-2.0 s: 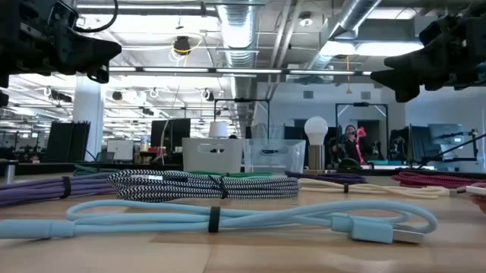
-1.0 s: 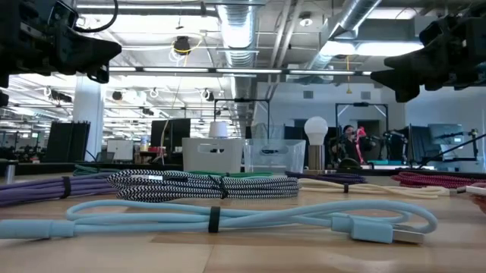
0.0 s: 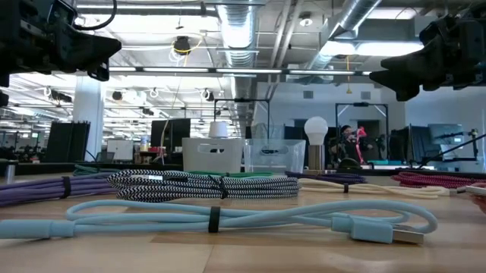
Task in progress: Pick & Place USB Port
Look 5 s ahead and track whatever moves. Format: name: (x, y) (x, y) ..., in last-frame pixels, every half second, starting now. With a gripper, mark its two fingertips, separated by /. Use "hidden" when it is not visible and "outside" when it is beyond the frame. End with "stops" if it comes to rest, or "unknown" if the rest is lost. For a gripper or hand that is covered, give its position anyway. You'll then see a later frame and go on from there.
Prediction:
robot's left gripper: (120, 46)/(118, 45) (120, 44)/(118, 43) (120, 44)/(118, 42) (120, 43)/(118, 42) (120, 42)/(118, 40) (127, 47)/(126, 46) (127, 47)/(126, 46) (131, 57)/(129, 56) (134, 70)/(133, 69) stops
robot's right gripper: (379, 67)/(369, 77) (379, 67)/(369, 78) (379, 66)/(369, 78) (381, 64)/(370, 77) (378, 54)/(368, 68) (372, 91)/(373, 100) (347, 106)/(347, 109) (338, 152)/(340, 151) (326, 152)/(330, 154) (328, 173)/(333, 173) (322, 188)/(325, 187)

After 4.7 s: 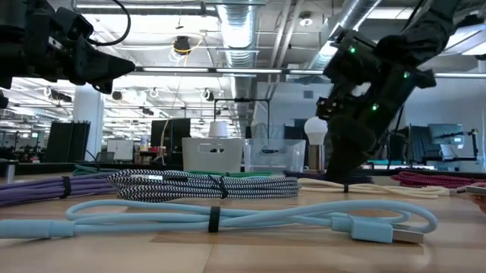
dark purple cable bundle: (327, 179) (317, 168) (301, 133) (287, 109) (269, 123) (264, 136) (269, 149) (271, 162) (273, 169) stops
robot's right gripper: (325, 185)/(329, 184) (322, 180)/(322, 180) (301, 126)/(301, 126) (290, 107)/(290, 107) (267, 122)/(267, 122) (265, 141)/(265, 141) (275, 144)/(275, 144) (268, 135)/(272, 136) (248, 127)/(254, 130) (234, 82)/(237, 86) (257, 56)/(257, 59)

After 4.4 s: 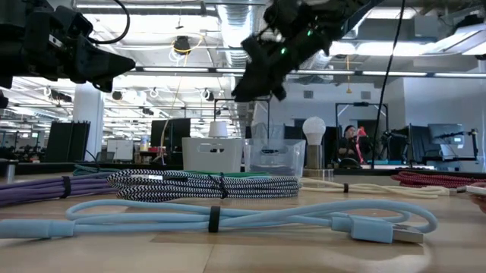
robot's right gripper: (231, 93)/(235, 97) (254, 55)/(255, 58) (272, 58)/(273, 60) (272, 57)/(272, 59) (289, 77)/(289, 78) (352, 83)/(352, 83) (413, 106)/(413, 106) (437, 129)/(436, 129) (430, 132)/(427, 131) (424, 137)/(428, 135) (437, 148)/(437, 153)

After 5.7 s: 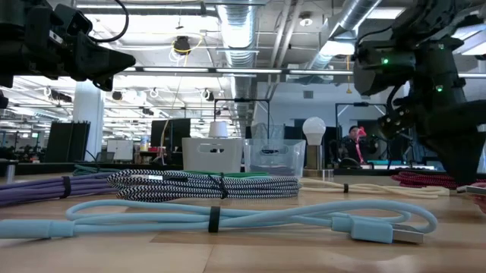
red braided cable bundle: (442, 181) (429, 168) (370, 121) (304, 97) (274, 119) (269, 145) (272, 162) stops
robot's left gripper: (135, 62)/(134, 61) (135, 62)/(134, 61) (135, 62)/(134, 61) (136, 68)/(135, 67) (137, 73)/(136, 72) stops
robot's right gripper: (475, 197)/(468, 195) (444, 181)/(444, 181) (359, 113)/(359, 114) (294, 97)/(295, 97) (265, 114)/(265, 114) (265, 147)/(266, 147) (259, 141)/(265, 142) (238, 106)/(239, 109) (241, 119)/(240, 122) (244, 135)/(244, 138) (235, 164)/(234, 165)

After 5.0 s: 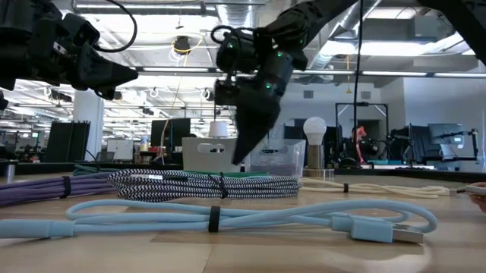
robot's right gripper: (235, 164)/(234, 165) (234, 175)/(234, 173) (229, 166)/(229, 164) (227, 163)/(227, 162) (229, 175)/(229, 173) (229, 175)/(229, 175) (224, 162)/(224, 161) (237, 159)/(237, 159) (225, 137)/(225, 137) (207, 129)/(206, 129) (202, 168)/(202, 166)

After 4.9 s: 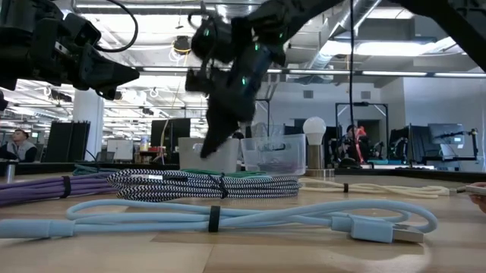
green cable bundle: (225, 175) (225, 175) (228, 175) (220, 120) (211, 116) (210, 136) (209, 150) hidden hidden hidden hidden
robot's left gripper: (139, 76)/(138, 75) (139, 76)/(138, 75) (139, 76)/(138, 75) (139, 76)/(138, 75) (139, 76)/(138, 74) (139, 75)/(138, 74) (139, 75)/(138, 74) (139, 75)/(138, 74) (139, 75)/(138, 74) (140, 87)/(139, 86) (148, 80)/(147, 80)
robot's right gripper: (202, 158)/(201, 156) (202, 183)/(202, 181) (204, 177)/(204, 177) (200, 99)/(200, 99) (192, 91)/(192, 91) (198, 127)/(198, 127) (199, 126)/(202, 127) (209, 62)/(210, 64) (254, 61)/(254, 65) (307, 54)/(304, 58) (309, 75)/(307, 78)

